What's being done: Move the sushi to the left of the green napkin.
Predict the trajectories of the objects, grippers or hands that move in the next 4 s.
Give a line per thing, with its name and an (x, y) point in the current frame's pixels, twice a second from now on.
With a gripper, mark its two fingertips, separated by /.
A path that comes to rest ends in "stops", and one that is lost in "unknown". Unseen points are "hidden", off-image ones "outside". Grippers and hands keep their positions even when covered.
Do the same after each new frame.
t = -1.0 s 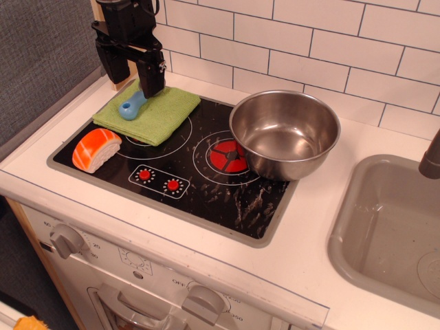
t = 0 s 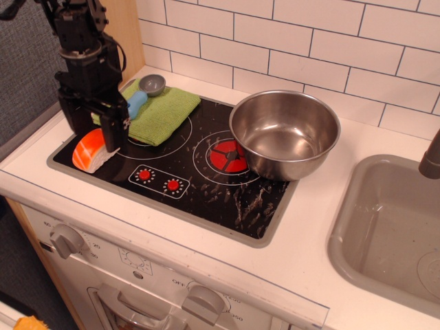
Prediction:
orange salmon sushi: (96, 150) (99, 142) (104, 128) (167, 128) (193, 131) (196, 130) stops
steel bowl: (285, 135) (285, 135) (285, 135) (285, 135) (289, 135) (292, 134) stops
black robot gripper: (82, 133)/(115, 149) (81, 141)/(111, 156) (93, 132)/(119, 145) (153, 132)/(181, 143) (178, 137)/(206, 148) (181, 128)/(213, 142) (184, 114)/(223, 132) (172, 100)/(211, 117) (164, 98)/(202, 116)

